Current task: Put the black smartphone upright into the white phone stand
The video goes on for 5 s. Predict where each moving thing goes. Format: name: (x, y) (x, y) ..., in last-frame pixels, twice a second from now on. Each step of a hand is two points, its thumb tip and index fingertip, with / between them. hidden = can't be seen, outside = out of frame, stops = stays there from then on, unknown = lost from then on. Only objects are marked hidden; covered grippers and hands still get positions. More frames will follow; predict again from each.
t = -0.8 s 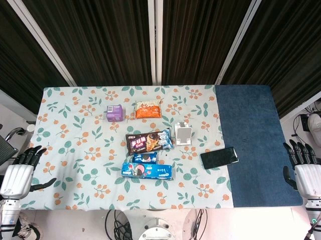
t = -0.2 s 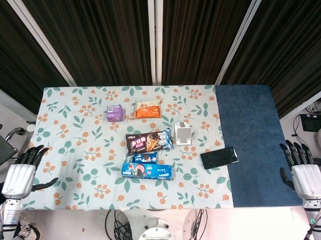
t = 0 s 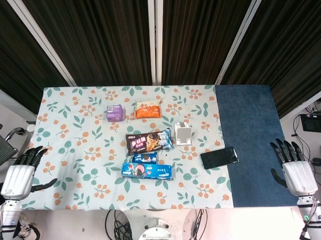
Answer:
black smartphone: (219, 158) (219, 158) (219, 158) (219, 158) (219, 158) (219, 158) (217, 158) (216, 157) (215, 155) (215, 136) (204, 128)
right robot hand: (272, 169)/(271, 143) (256, 170)/(247, 141) (235, 168)/(224, 140) (226, 168)/(215, 142) (224, 168)/(215, 145) (223, 167)/(216, 147) (221, 166)/(214, 147) (220, 165)/(213, 146) (219, 163)/(212, 144) (221, 142)/(213, 125) (211, 133)/(194, 132)

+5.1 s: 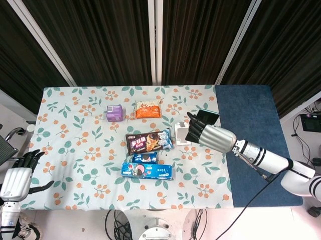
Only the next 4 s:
black smartphone: (202, 127) (196, 128) (189, 130) (186, 128) stops
left robot hand: (53, 181)/(44, 152) (53, 181)/(43, 152) (50, 182)/(40, 154) (49, 183)/(38, 154) stops
right robot hand: (209, 131)/(190, 134) (206, 128)/(184, 136) (200, 127)/(179, 136) (196, 125)/(176, 135) (195, 127)/(176, 136) (195, 127)/(175, 137) (194, 127)/(175, 137) (195, 127)/(171, 137) (210, 134)/(189, 131)

